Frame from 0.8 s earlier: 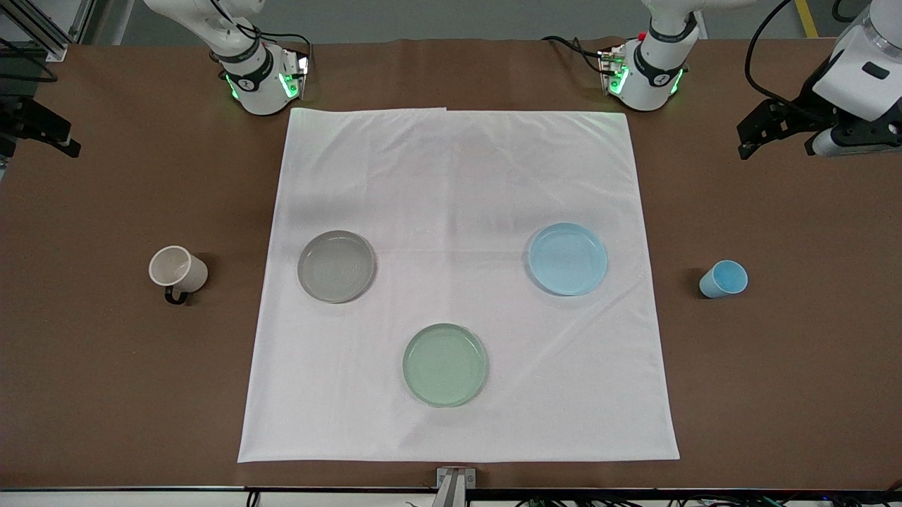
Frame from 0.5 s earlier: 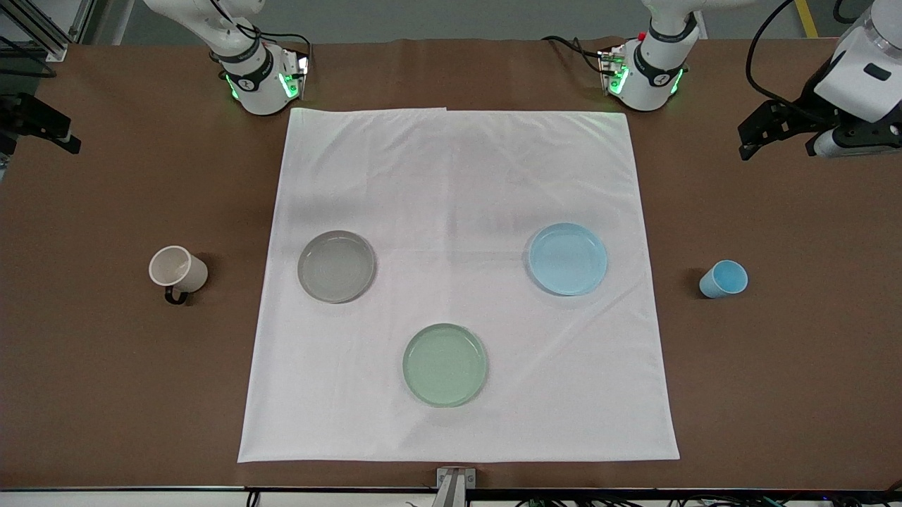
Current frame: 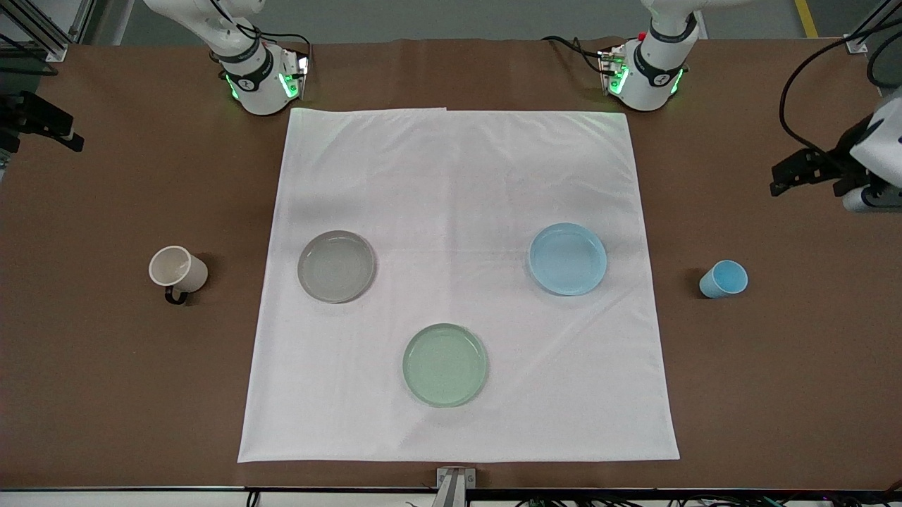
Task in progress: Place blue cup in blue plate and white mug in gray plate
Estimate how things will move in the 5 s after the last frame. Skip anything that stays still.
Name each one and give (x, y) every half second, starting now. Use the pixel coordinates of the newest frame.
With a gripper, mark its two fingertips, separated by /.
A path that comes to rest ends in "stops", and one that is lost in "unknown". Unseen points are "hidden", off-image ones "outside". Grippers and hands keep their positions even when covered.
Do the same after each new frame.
blue cup: (723, 279) (723, 279) (723, 279) (723, 279) (723, 280) (709, 283) (654, 275) (599, 266) (563, 260) stops
white mug with black handle: (178, 272) (178, 272) (178, 272) (178, 272) (178, 272) (178, 272) (179, 271) (180, 271) (186, 269) (222, 265) (283, 264)
robot's left gripper: (774, 189)/(832, 190) (754, 252)/(801, 249) (738, 276)/(777, 273) (726, 283)/(755, 280) (735, 283)/(737, 282) (729, 285)/(731, 285) (653, 268)/(655, 268) (577, 254)/(578, 254) (574, 258)/(576, 257) (573, 269)/(596, 260) (655, 276)/(699, 258)
robot's right gripper: (21, 147)/(80, 146) (19, 153)/(78, 152) (41, 236)/(92, 240) (93, 289)/(135, 295) (140, 293)/(174, 299) (157, 294)/(183, 298) (162, 292)/(184, 295) (165, 290)/(181, 292) (169, 292)/(176, 293) (206, 287)/(213, 289) (280, 286)/(287, 288)

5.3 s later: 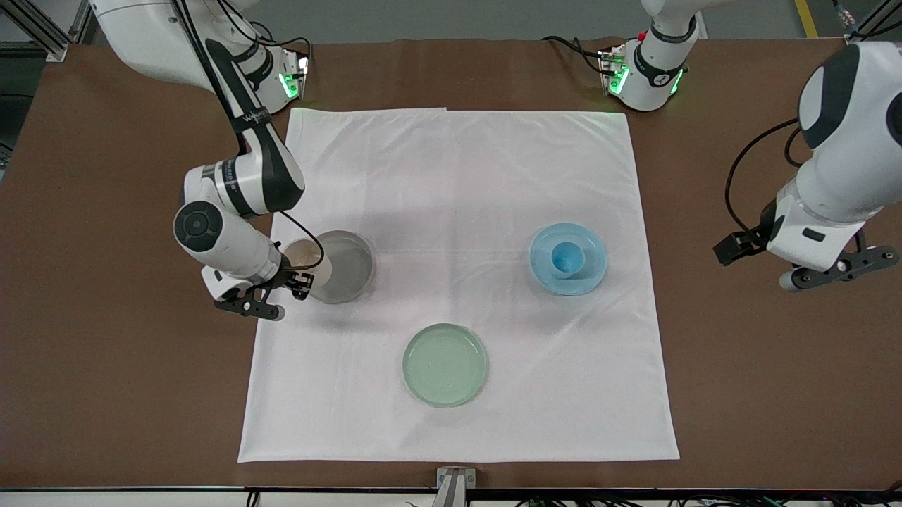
white mug with black handle: (306, 265) (323, 259) stops
robot's left gripper: (725, 259)/(777, 244) (759, 204)/(819, 192) (784, 172)/(846, 162) (778, 162)/(838, 154) (760, 159)/(821, 154) stops
robot's right gripper: (296, 287)/(304, 288) (313, 282)/(321, 283) (316, 279)/(323, 280) (315, 280)/(328, 282) (267, 294)/(306, 299) (157, 280)/(203, 283) (83, 261)/(134, 264) (82, 253)/(133, 256) (63, 231)/(116, 235) (51, 188)/(104, 192) (33, 165)/(88, 168)

